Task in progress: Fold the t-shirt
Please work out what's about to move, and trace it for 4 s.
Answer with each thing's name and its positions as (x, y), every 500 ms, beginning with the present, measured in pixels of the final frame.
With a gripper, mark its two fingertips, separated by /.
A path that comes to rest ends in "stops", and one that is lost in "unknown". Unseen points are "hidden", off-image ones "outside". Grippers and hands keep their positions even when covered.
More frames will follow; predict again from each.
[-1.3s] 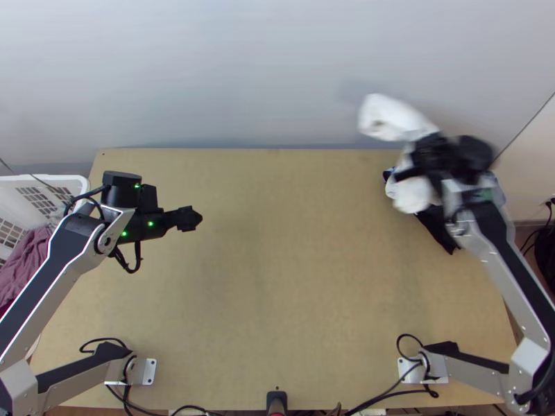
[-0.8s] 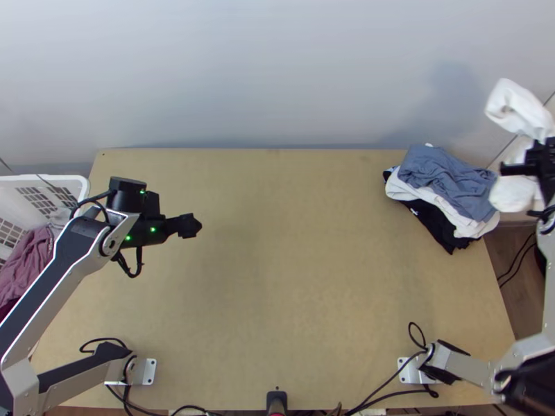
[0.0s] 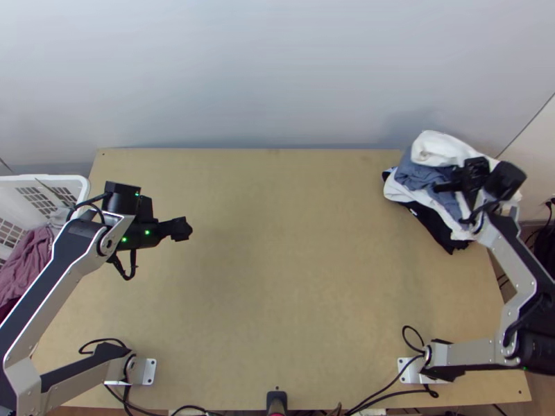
white t-shirt: (464, 172) (461, 179) (460, 180) stops
robot's left gripper: (164, 235)/(192, 229) (165, 235)/(193, 230) (165, 236)/(193, 231) (163, 236)/(191, 230) (154, 222)/(183, 216) (111, 213)/(144, 205) (79, 234)/(115, 224) (82, 251)/(117, 241) (89, 256)/(123, 247)
robot's right gripper: (457, 160)/(463, 159) (433, 188)/(462, 183) (445, 159)/(487, 156) (429, 158)/(462, 159) (429, 160)/(463, 160) (403, 155)/(443, 147) (380, 218)/(417, 207) (382, 245)/(417, 234) (386, 257)/(422, 245)

